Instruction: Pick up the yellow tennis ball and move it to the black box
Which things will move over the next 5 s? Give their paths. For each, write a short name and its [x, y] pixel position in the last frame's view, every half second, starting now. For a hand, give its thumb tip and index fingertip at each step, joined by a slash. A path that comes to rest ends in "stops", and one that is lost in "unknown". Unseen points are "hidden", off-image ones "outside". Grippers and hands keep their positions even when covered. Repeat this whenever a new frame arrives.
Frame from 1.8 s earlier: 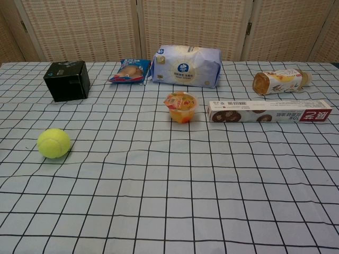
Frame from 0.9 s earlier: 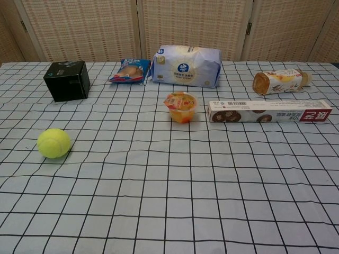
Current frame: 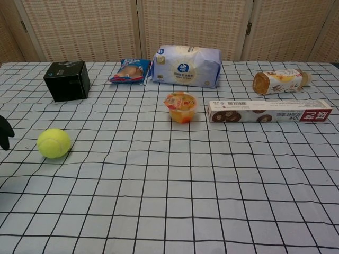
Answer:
yellow tennis ball: [53, 143] [53, 143] [53, 143] [54, 143] [59, 139] [63, 132] [65, 125] [67, 121] [66, 117] [66, 114] [65, 111]
black and silver robot hand: [0, 155]/[13, 135] [13, 161]/[41, 144] [28, 164]/[60, 147] [39, 163]/[67, 147] [48, 158]/[73, 145] [55, 151]/[79, 139] [59, 146]/[81, 135] [61, 143]/[82, 133] [64, 139]/[83, 130] [66, 134]/[83, 126] [65, 130]/[82, 123]

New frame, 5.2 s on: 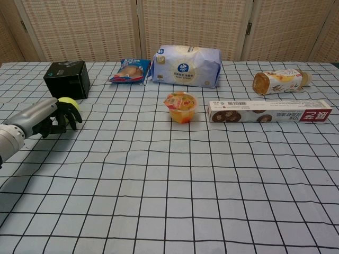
yellow tennis ball: [66, 110] [67, 108] [67, 105] [68, 103] [68, 101] [67, 100] [64, 99] [62, 96] [62, 94] [64, 92] [65, 88]
black and silver robot hand: [64, 129]/[81, 122] [65, 125]/[82, 118] [67, 121]/[82, 115] [66, 119]/[82, 113] [69, 118]/[85, 110] [71, 114]/[87, 104] [72, 111]/[86, 103] [76, 109]/[88, 97] [78, 111]/[91, 91] [80, 113]/[93, 93] [77, 111]/[90, 92]

